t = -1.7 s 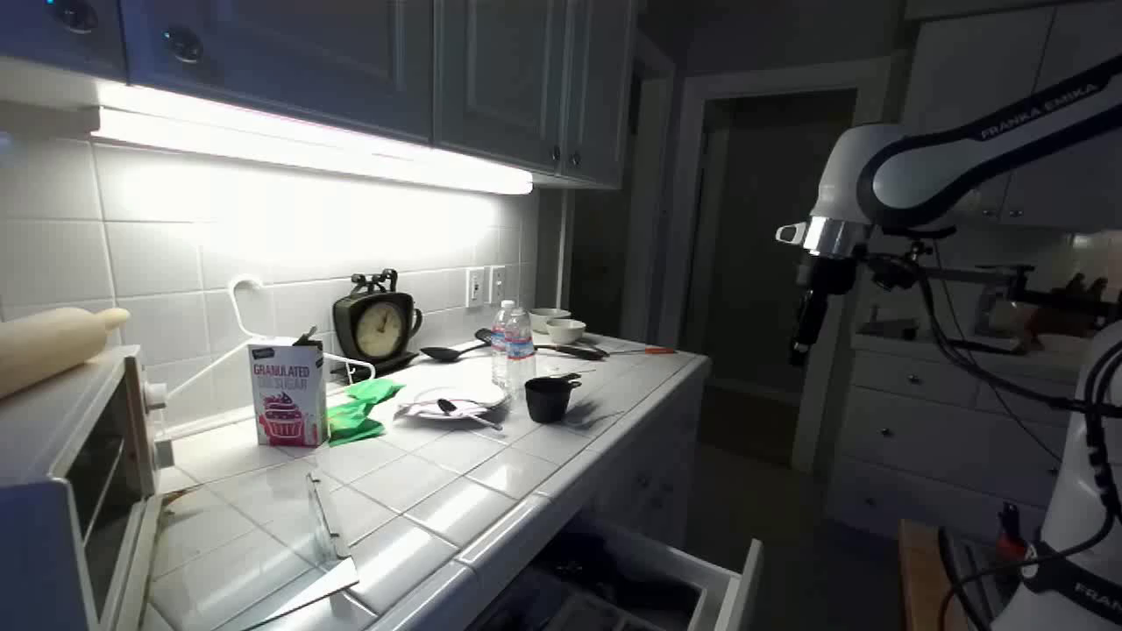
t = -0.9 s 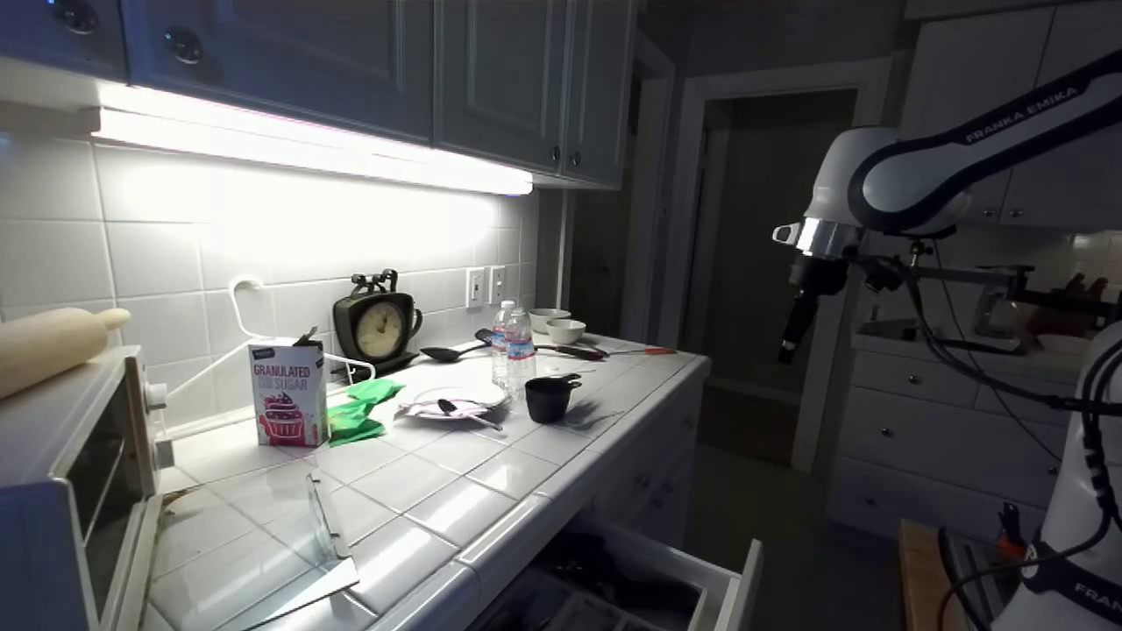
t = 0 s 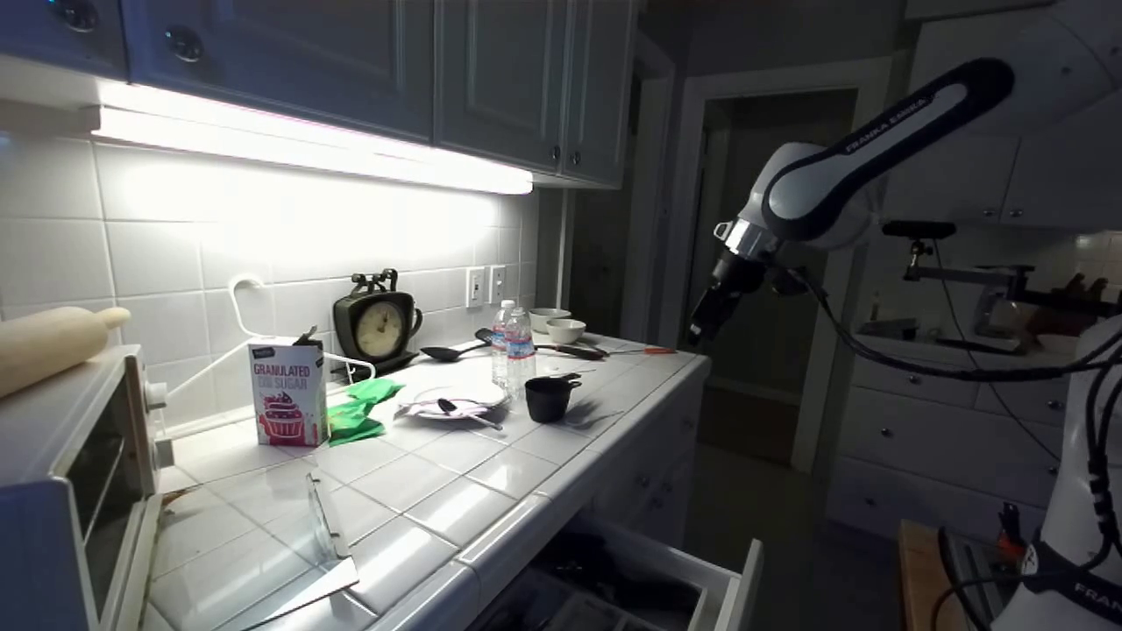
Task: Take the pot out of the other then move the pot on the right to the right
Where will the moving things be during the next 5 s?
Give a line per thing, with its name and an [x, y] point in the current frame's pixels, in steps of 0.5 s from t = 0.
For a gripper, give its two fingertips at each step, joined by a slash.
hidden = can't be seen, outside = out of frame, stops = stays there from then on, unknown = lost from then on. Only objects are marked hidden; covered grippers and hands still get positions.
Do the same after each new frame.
gripper: [707, 338]/[690, 344] [683, 346]/[662, 351] [685, 349]/[661, 352] [671, 362]/[633, 358] [641, 364]/[602, 358] [620, 362]/[582, 356] [609, 370]/[571, 362] [593, 375]/[554, 368] [581, 382]/[546, 376] [573, 385]/[548, 380] [568, 384]/[551, 381]

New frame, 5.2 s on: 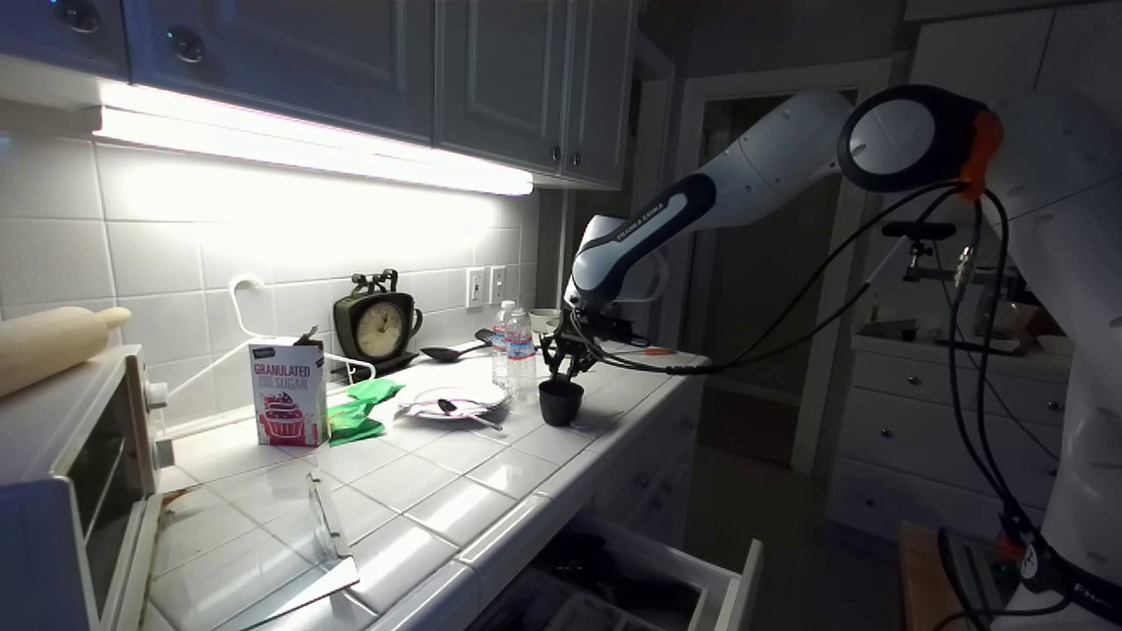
large black measuring cup: [561, 398] [561, 398] [564, 398] [566, 397] [564, 395] [563, 393] [561, 387] [562, 378] [556, 373] [552, 391] [548, 408]
gripper: [566, 384]/[553, 382] [570, 383]/[552, 380] [565, 382]/[555, 380] [565, 382]/[555, 380] [566, 382]/[556, 379] [565, 377]/[554, 375] [564, 372]/[553, 370] [565, 363]/[554, 361] [558, 358]/[547, 356] [551, 371]/[539, 370] [543, 386]/[532, 385]

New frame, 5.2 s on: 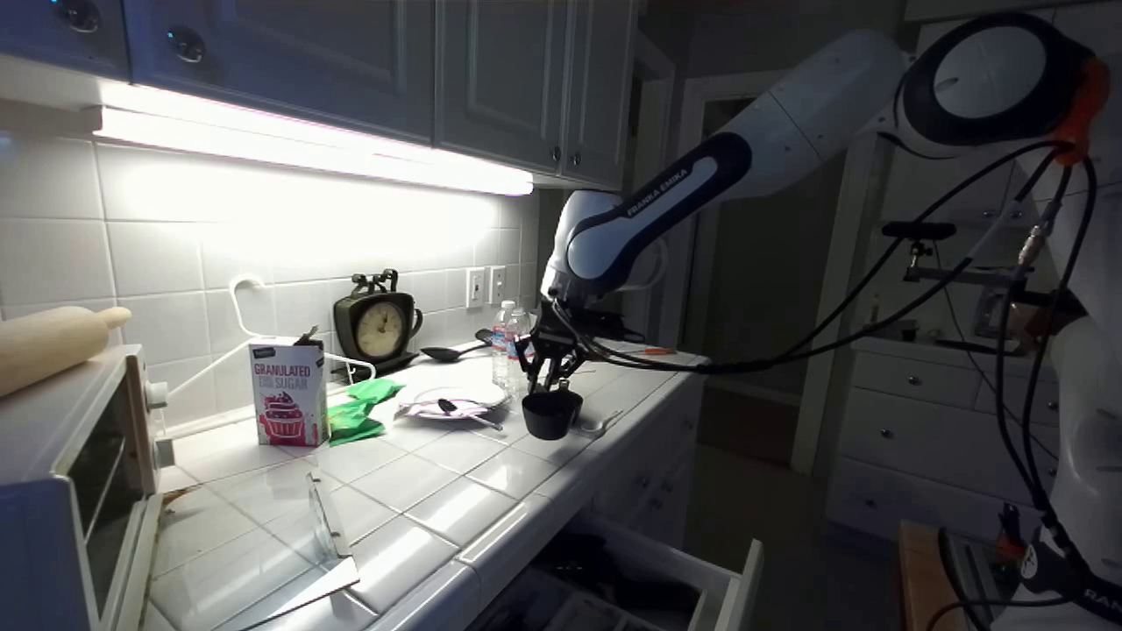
large black measuring cup: [547, 415] [552, 434] [552, 443] stops
gripper: [544, 393]/[532, 392] [548, 409]/[537, 407] [547, 419]/[535, 417] [554, 419]/[525, 415] [567, 390]/[522, 381] [594, 365]/[552, 359] [606, 366]/[566, 362] [603, 376]/[565, 372] [595, 376]/[558, 371] [586, 380]/[550, 375] [574, 383]/[551, 380]

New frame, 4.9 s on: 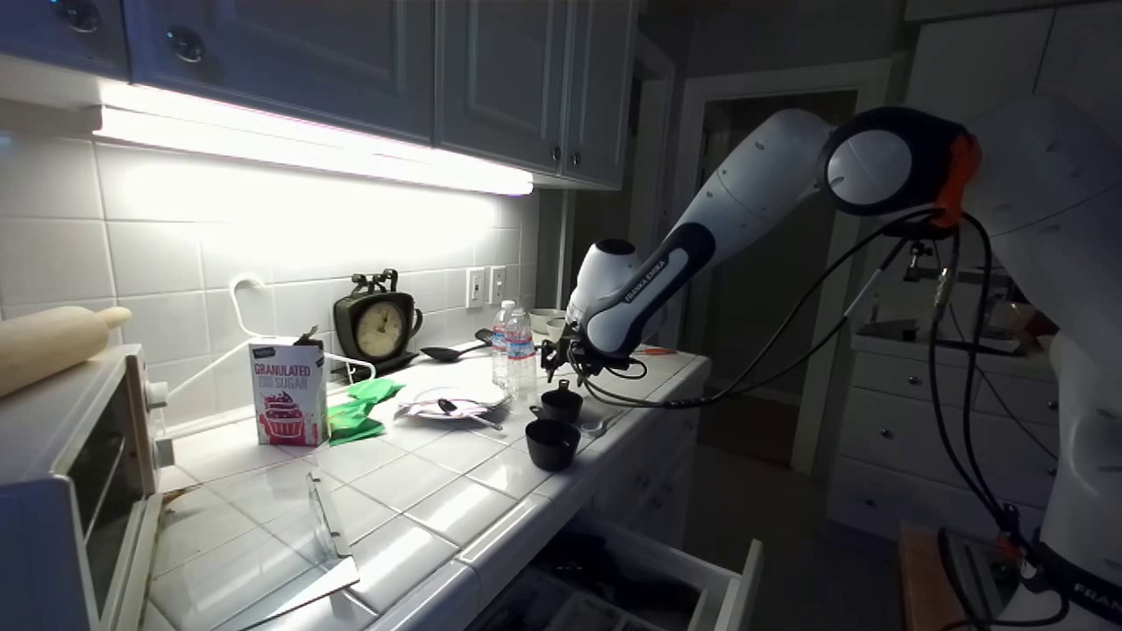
small black measuring cup: [561, 407] [563, 405] [564, 400] [571, 381] [579, 374] [585, 370] [592, 368] [604, 373] [630, 369] [645, 373] [629, 387]
gripper: [578, 382]/[549, 379] [567, 382]/[557, 381] [567, 371]/[557, 370] [573, 349]/[563, 348] [582, 342]/[571, 341] [587, 336]/[577, 335] [590, 325]/[580, 324] [597, 334]/[586, 333] [629, 329]/[619, 331] [643, 338]/[633, 342] [634, 354]/[624, 356]

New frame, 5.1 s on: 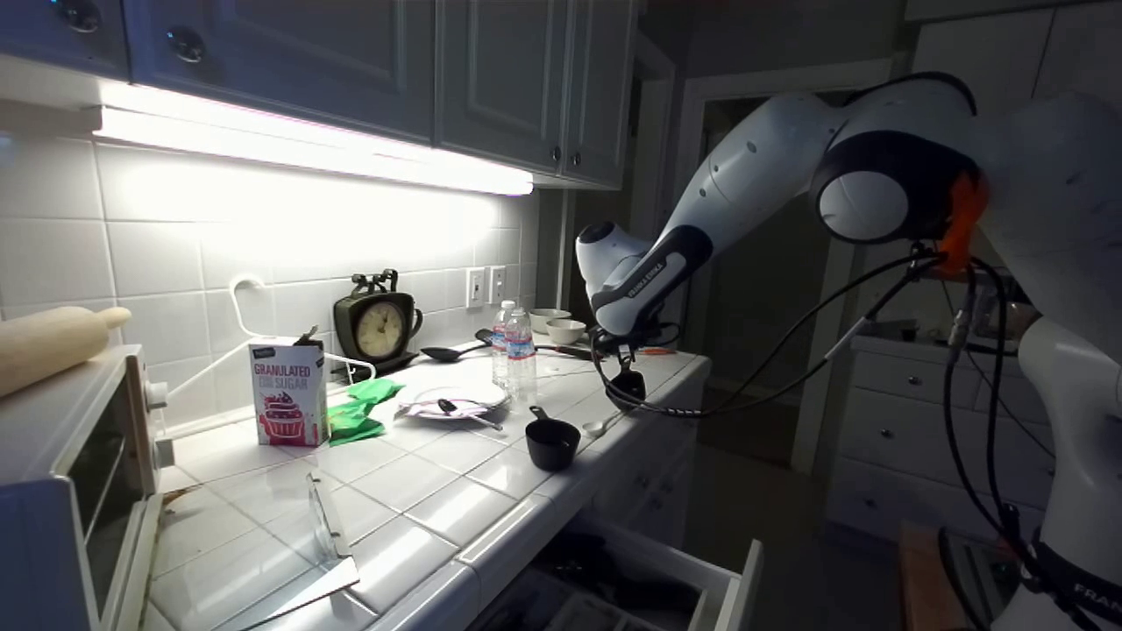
small black measuring cup: [626, 389] [599, 396] stops
gripper: [632, 356]/[622, 358] [618, 365]/[607, 365] [608, 363]/[591, 361] [602, 360]/[566, 353] [592, 372]/[551, 368] [606, 386]/[564, 385] [616, 390]/[575, 390] [612, 387]/[571, 384] [611, 390]/[570, 385] [608, 388]/[568, 382] [604, 385]/[564, 378]

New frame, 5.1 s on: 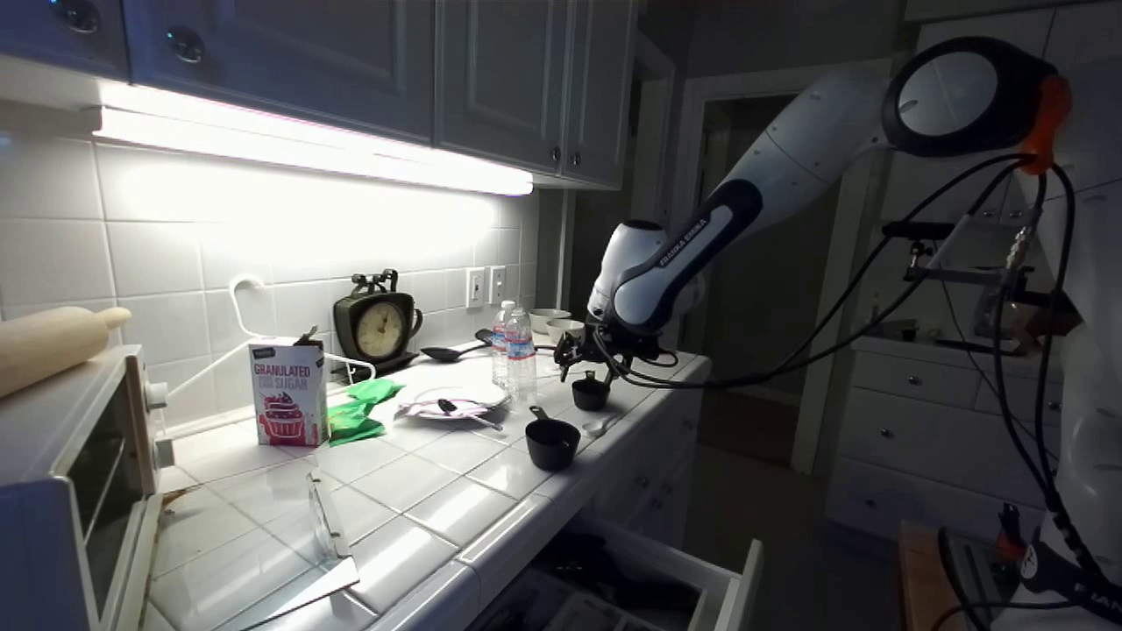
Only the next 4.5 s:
small black measuring cup: [591, 393] [598, 387] [599, 387] [607, 388] [614, 389] [614, 389] [617, 389] stops
gripper: [604, 385]/[564, 379] [609, 393]/[569, 387] [609, 393]/[569, 387] [614, 398]/[573, 392] [616, 401]/[576, 396] [619, 399]/[579, 394] [634, 387]/[594, 385] [651, 376]/[612, 377] [649, 375]/[609, 376] [642, 368]/[602, 364]

